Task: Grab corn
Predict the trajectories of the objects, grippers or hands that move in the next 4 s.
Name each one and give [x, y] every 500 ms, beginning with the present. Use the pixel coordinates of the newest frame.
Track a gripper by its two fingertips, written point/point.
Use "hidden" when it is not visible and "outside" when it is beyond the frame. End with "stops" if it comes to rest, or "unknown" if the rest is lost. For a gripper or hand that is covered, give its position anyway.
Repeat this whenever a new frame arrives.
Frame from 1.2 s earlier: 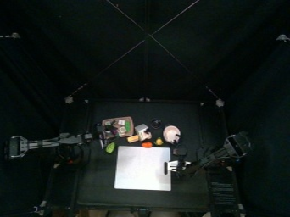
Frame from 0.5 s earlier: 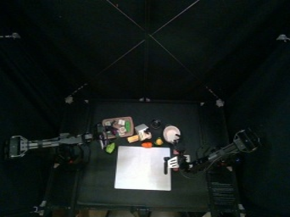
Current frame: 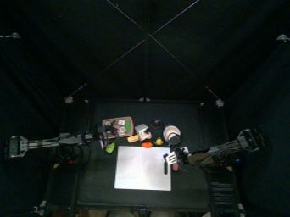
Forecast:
white slotted spatula: [176, 155] [172, 145] [170, 144] [168, 144] [167, 144] stops
robot's right gripper: [164, 156]/[172, 152] [161, 147]/[167, 140] [157, 143]/[163, 135] [157, 145]/[162, 136] [156, 145]/[161, 137] stops

